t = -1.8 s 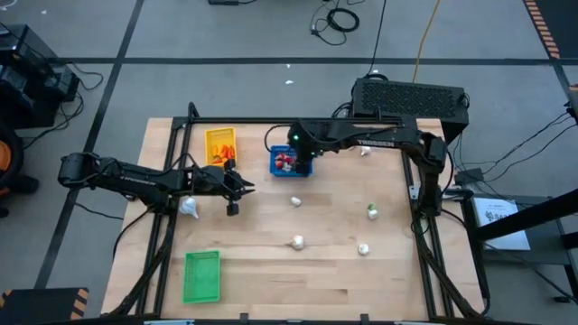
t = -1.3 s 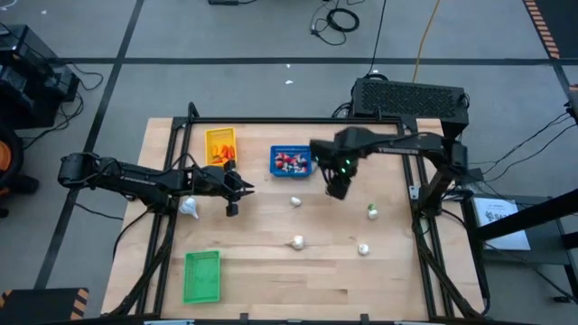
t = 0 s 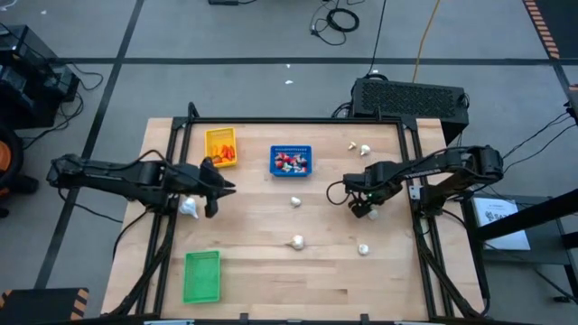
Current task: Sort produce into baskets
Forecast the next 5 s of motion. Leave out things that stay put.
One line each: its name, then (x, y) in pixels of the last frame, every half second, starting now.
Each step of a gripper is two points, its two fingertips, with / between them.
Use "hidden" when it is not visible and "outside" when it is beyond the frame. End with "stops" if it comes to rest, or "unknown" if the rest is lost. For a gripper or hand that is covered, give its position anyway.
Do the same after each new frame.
robot's left gripper: (235, 186)/(236, 191) (234, 183)/(235, 188) (235, 182)/(236, 187) (240, 184)/(241, 189) (242, 185)/(242, 190) (248, 177)/(249, 183) (248, 180)/(248, 186) (246, 183)/(246, 189) (241, 180)/(242, 185) (247, 177)/(248, 182) (241, 169)/(243, 174)
robot's right gripper: (366, 209)/(379, 201) (367, 207)/(376, 202) (362, 200)/(365, 198) (310, 163)/(313, 161) (289, 151)/(292, 148) (291, 149)/(299, 142) (330, 140)/(341, 133) (343, 134)/(354, 129) (346, 148)/(356, 144) (346, 150)/(355, 147) (347, 149)/(353, 147)

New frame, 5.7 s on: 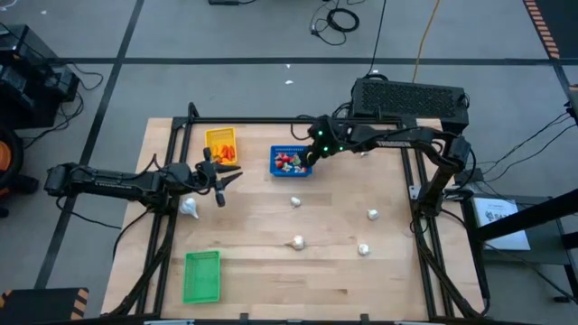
small white garlic bulb: (295, 201) (295, 201) (295, 201) (295, 201) (295, 201) (295, 201) hidden hidden (246, 230) (223, 253) hidden
robot's left gripper: (241, 168)/(243, 173) (241, 168)/(243, 173) (242, 169)/(243, 175) (249, 183)/(249, 188) (273, 191)/(273, 196) (298, 191)/(299, 206) (301, 194)/(301, 210) (297, 201)/(296, 211) (274, 212)/(273, 220) (223, 257)/(222, 265) (205, 275)/(203, 285)
robot's right gripper: (304, 154)/(308, 151) (298, 157)/(304, 152) (295, 166)/(302, 160) (292, 209)/(296, 199) (306, 223)/(311, 211) (311, 224)/(315, 212) (310, 224)/(315, 212) (310, 224)/(315, 212) (311, 224)/(315, 212) (311, 232)/(315, 219) (302, 232)/(305, 219)

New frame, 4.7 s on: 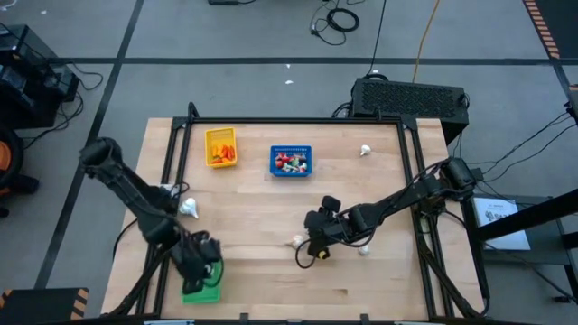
small white garlic bulb: (208, 268) hidden hidden hidden hidden (196, 267) (196, 267) (196, 267) hidden hidden hidden
robot's left gripper: (212, 268)/(211, 277) (204, 267)/(203, 278) (204, 263)/(201, 277) (204, 213)/(203, 226) (202, 212)/(197, 224) (199, 211)/(193, 222) (196, 212)/(191, 221) (200, 213)/(200, 213) (220, 234)/(220, 234) (210, 267)/(210, 267) (213, 268)/(212, 269)

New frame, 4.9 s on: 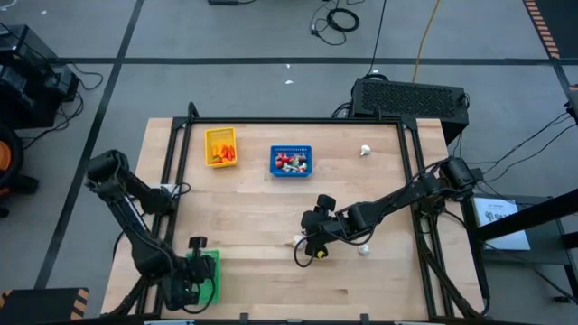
cream garlic bulb with stem: (297, 242) (297, 242) (297, 242) (297, 242) (297, 242) (297, 242) (291, 243) (234, 270) (207, 273) (198, 269) (199, 277)
robot's left gripper: (213, 272)/(213, 273) (214, 259)/(213, 265) (239, 249)/(239, 259) (275, 231)/(275, 244) (289, 231)/(288, 251) (291, 237)/(290, 249) (286, 241)/(286, 243) (227, 271)/(227, 273) (190, 271)/(190, 273) (187, 265)/(186, 270) (193, 261)/(192, 269)

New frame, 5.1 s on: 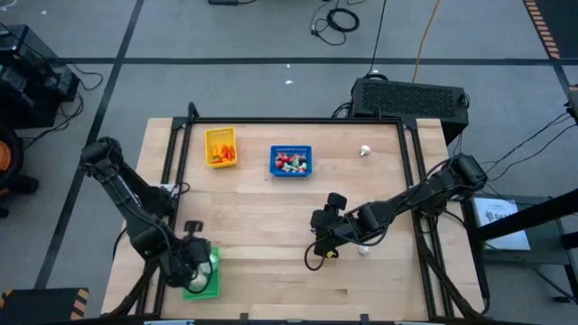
robot's left gripper: (203, 255)/(202, 263) (273, 215)/(272, 223) (337, 175)/(338, 182) (368, 153)/(374, 165) (358, 147)/(367, 157) (358, 153)/(367, 163) (358, 153)/(367, 162) (359, 154)/(365, 160) (360, 155)/(364, 159) (361, 157)/(361, 157) (363, 164)/(363, 164)
robot's right gripper: (312, 229)/(315, 216) (322, 214)/(327, 202) (363, 194)/(373, 183) (373, 195)/(382, 185) (372, 194)/(381, 184) (369, 194)/(378, 183) (368, 193)/(377, 182) (368, 193)/(377, 182) (368, 193)/(376, 182) (368, 193)/(376, 182) (367, 175)/(379, 168)

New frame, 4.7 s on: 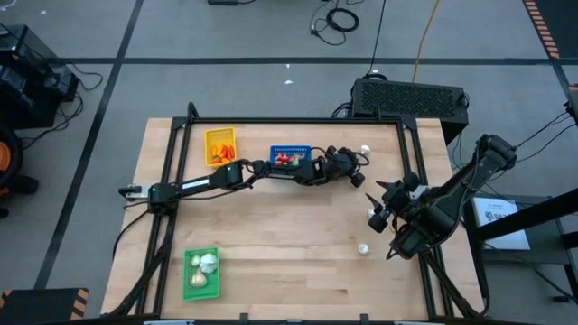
robot's left gripper: (359, 160)/(359, 160) (360, 168)/(360, 168) (344, 172)/(344, 172) (346, 175)/(346, 175) (350, 177)/(350, 177) (353, 183)/(355, 193) (358, 180)/(364, 193) (360, 174)/(368, 187) (362, 173)/(370, 186) (362, 171)/(368, 181) (362, 177)/(366, 184)
robot's right gripper: (367, 193)/(376, 182) (375, 162)/(387, 157) (364, 143)/(373, 139) (363, 133)/(372, 132) (363, 150)/(370, 148) (362, 158)/(368, 155) (367, 155)/(374, 153) (367, 155)/(374, 152) (364, 152)/(371, 149) stops

